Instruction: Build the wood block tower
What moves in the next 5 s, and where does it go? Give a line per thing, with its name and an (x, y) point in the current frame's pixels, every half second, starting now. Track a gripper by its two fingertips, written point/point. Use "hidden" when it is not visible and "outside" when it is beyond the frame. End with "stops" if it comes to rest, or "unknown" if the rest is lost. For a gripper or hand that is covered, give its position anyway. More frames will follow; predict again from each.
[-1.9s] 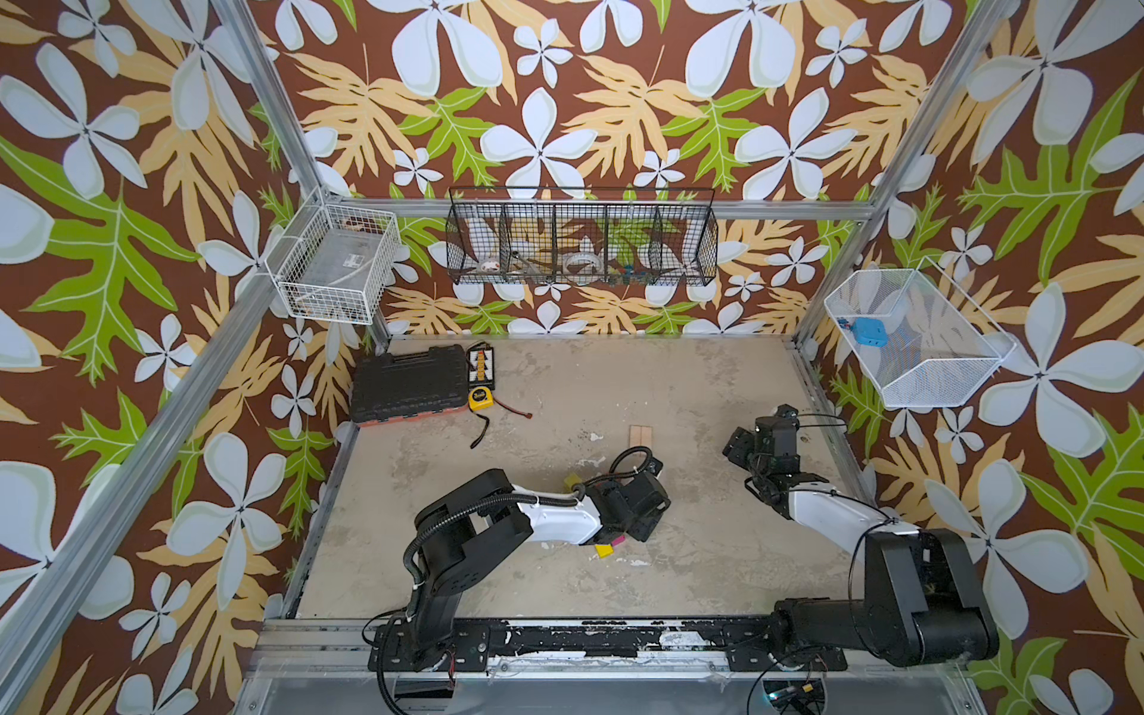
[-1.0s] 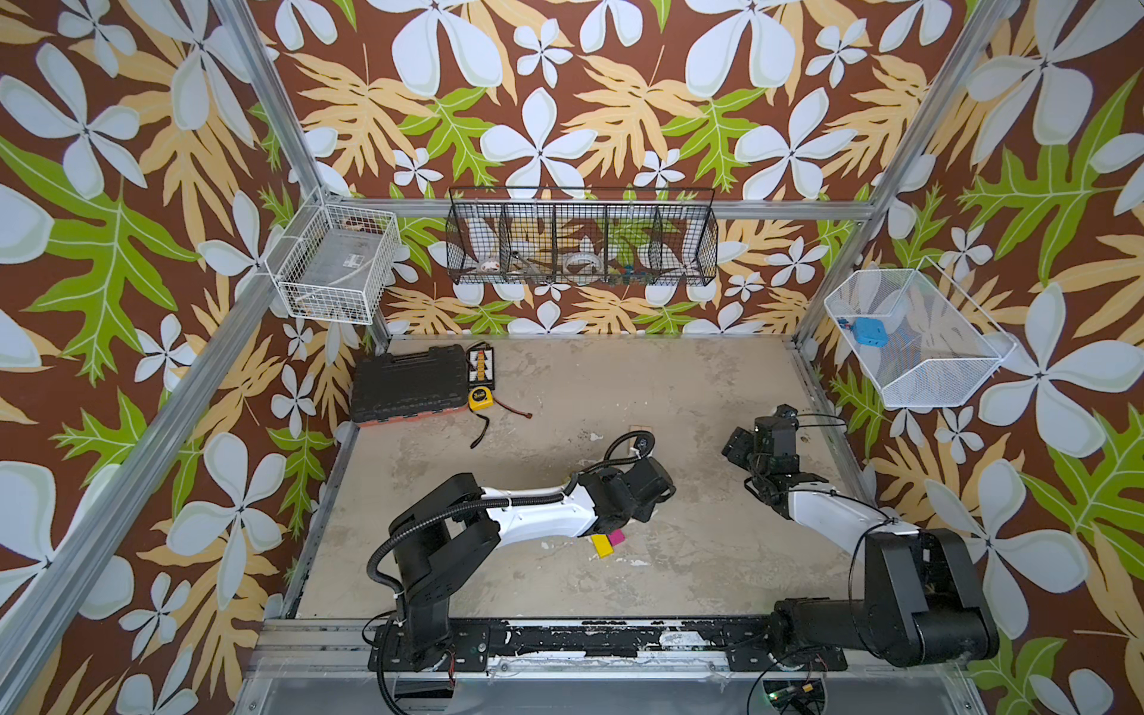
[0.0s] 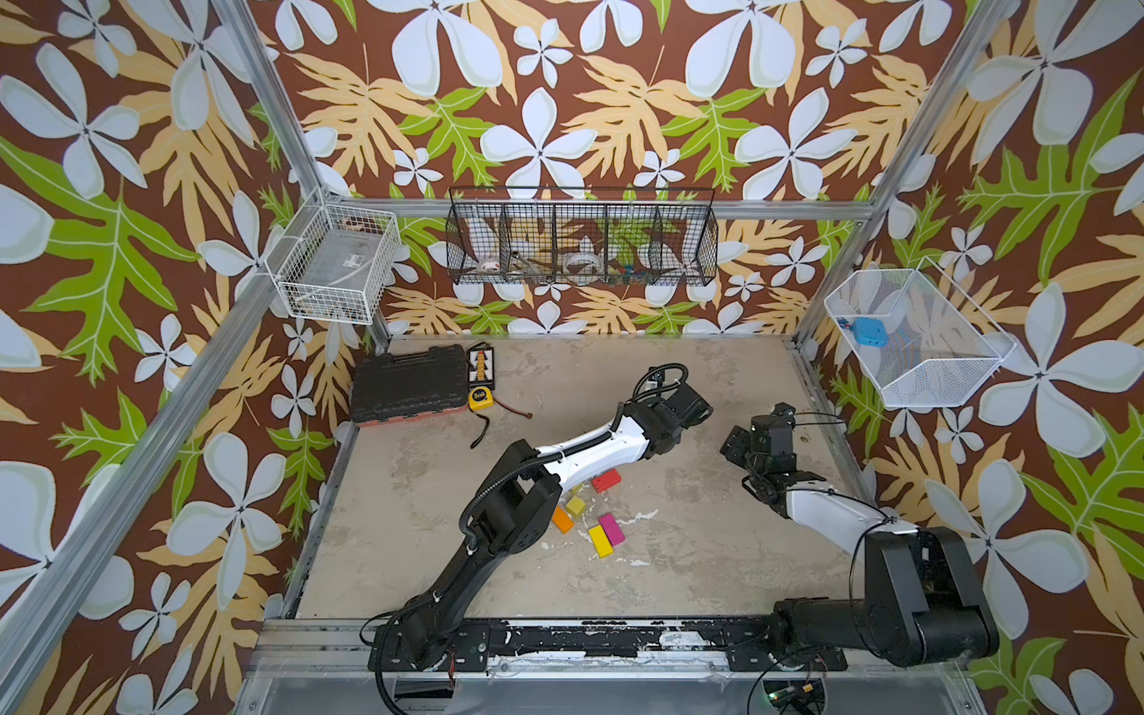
robot's left gripper: (638, 417)/(667, 419) (627, 425)/(654, 426) (628, 432)/(654, 433) (628, 432)/(654, 433) (629, 431)/(656, 432) (630, 430)/(656, 431) (627, 431)/(661, 432) (621, 427)/(664, 428) (529, 445)/(579, 438) (420, 480)/(466, 457) (424, 479)/(468, 455)
robot's right gripper: (731, 434)/(761, 449) (729, 432)/(759, 447) (729, 432)/(759, 447) (727, 431)/(758, 446) (727, 431)/(757, 446) (726, 432)/(756, 446) (726, 432)/(756, 445) (725, 432)/(755, 446) (726, 433)/(760, 449) (654, 435)/(696, 437) (580, 480)/(617, 468)

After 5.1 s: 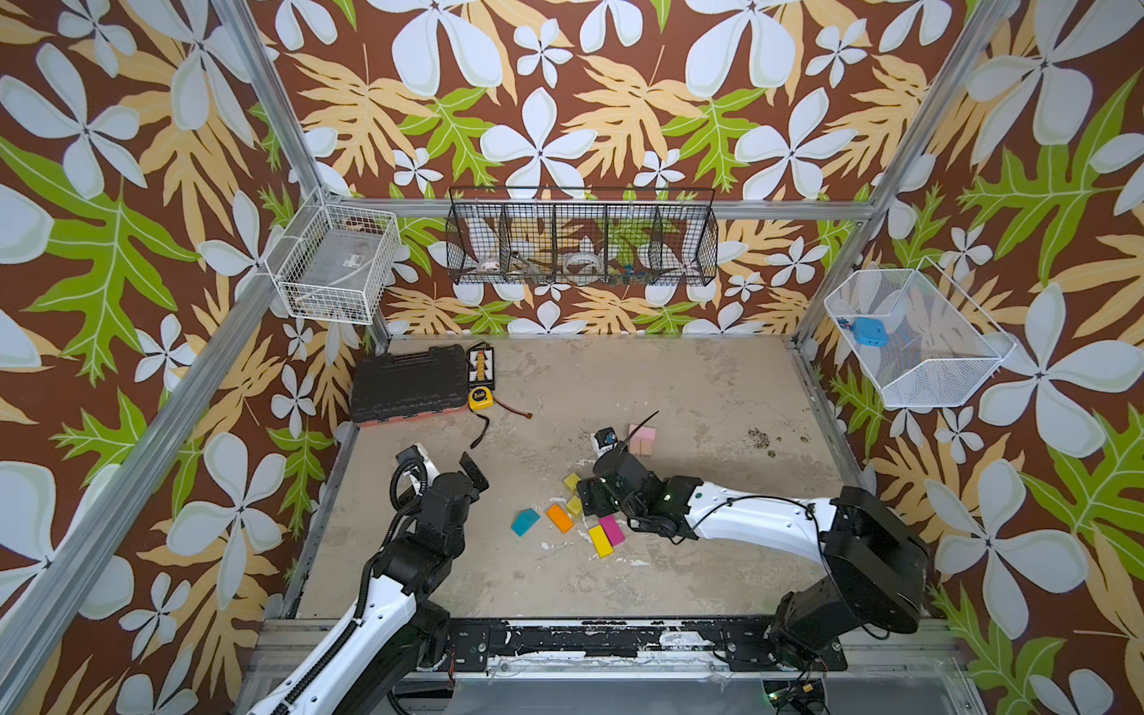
robot's left gripper: (422, 480)/(466, 455) (422, 482)/(466, 457) (422, 482)/(466, 457) (423, 482)/(467, 457) (424, 481)/(468, 457) (424, 481)/(468, 456) (430, 478)/(474, 456) (451, 470)/(494, 458) stops
robot's right gripper: (578, 487)/(613, 475) (592, 487)/(629, 476) (590, 488)/(625, 476) (592, 486)/(620, 476) (596, 484)/(617, 476) (608, 470)/(631, 466) (656, 457)/(680, 459) (649, 453)/(672, 455) (633, 447)/(656, 449) stops

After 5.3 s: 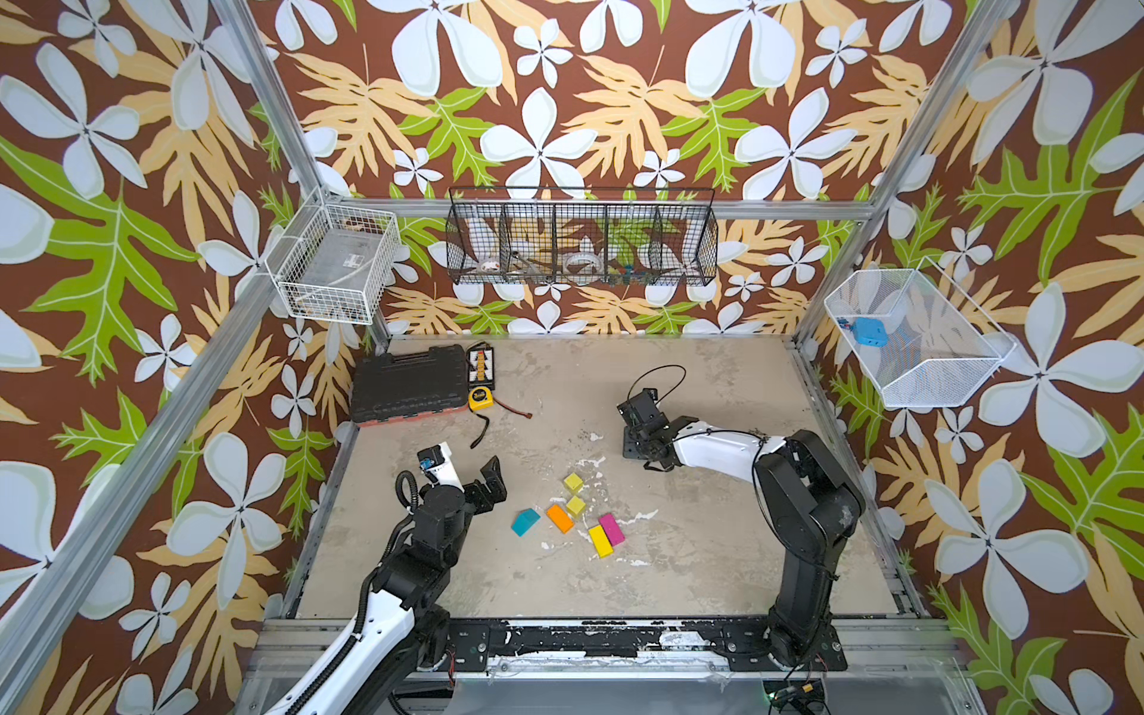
robot's right gripper: (629, 442)/(652, 443) (628, 442)/(653, 443) (629, 436)/(665, 439) (620, 491)/(656, 488) (618, 520)/(647, 515) (606, 531)/(628, 524) (611, 535)/(632, 528) (612, 527)/(627, 522) (615, 515)/(626, 512) (651, 469)/(663, 469) (677, 427)/(688, 429)

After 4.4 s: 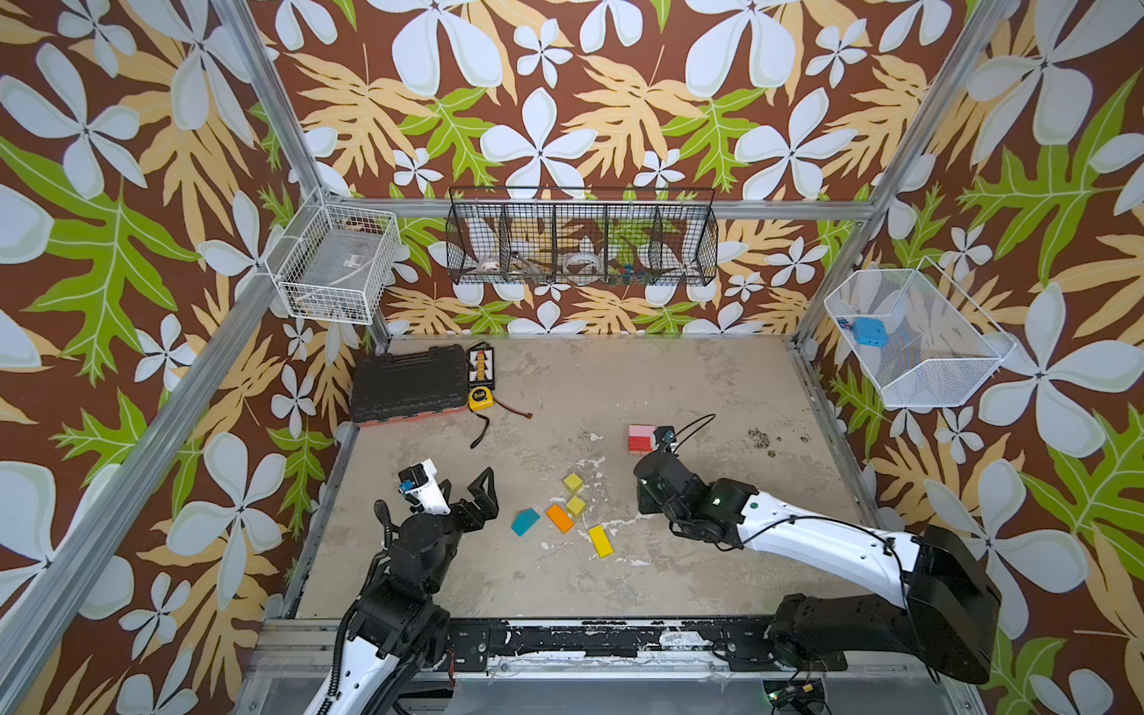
robot's right gripper: (643, 480)/(654, 479) (679, 431)/(690, 433) (653, 426)/(663, 427) (647, 433)/(657, 434) (644, 436)/(654, 436) stops

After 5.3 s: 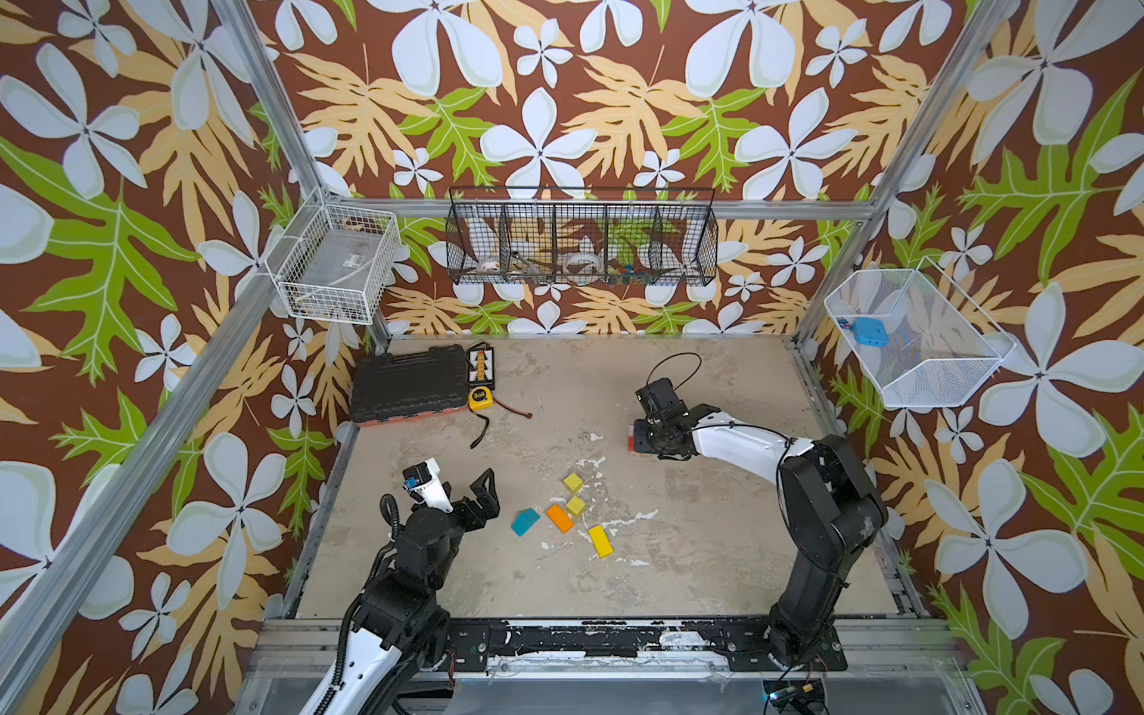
robot's left gripper: (450, 484)/(492, 472) (450, 484)/(492, 472) (496, 484)/(532, 487) (575, 516)/(610, 545) (581, 518)/(616, 550) (589, 528)/(623, 561) (596, 535)/(626, 567) (600, 530)/(629, 562) (604, 539)/(626, 567) stops
robot's right gripper: (637, 439)/(654, 441) (640, 438)/(656, 440) (676, 436)/(706, 442) (728, 446)/(760, 461) (724, 442)/(756, 457) stops

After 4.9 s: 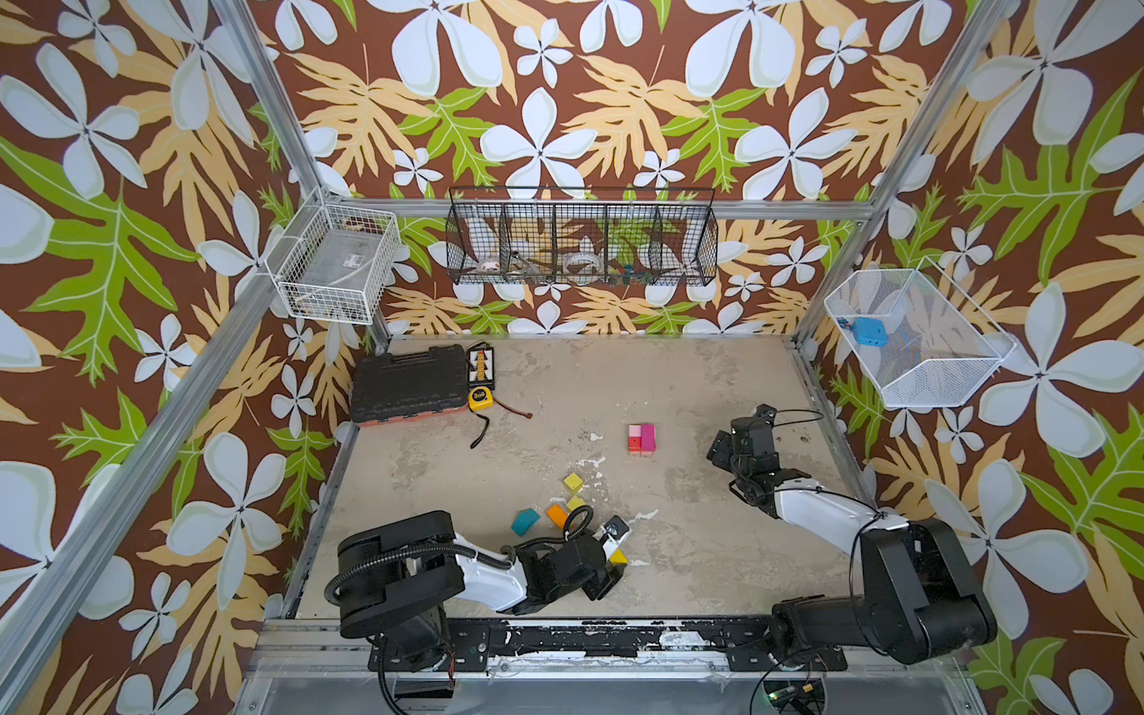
long yellow block: (613, 556) (613, 556) (612, 500) (610, 443) (614, 418) (626, 438) (629, 447) (631, 445) (632, 428) stops
robot's left gripper: (603, 540)/(624, 567) (606, 541)/(625, 566) (618, 511)/(639, 536) (622, 419)/(645, 443) (612, 412)/(625, 438) (629, 423)/(632, 452) (635, 434)/(633, 461) (637, 433)/(634, 459) (636, 413)/(638, 438) stops

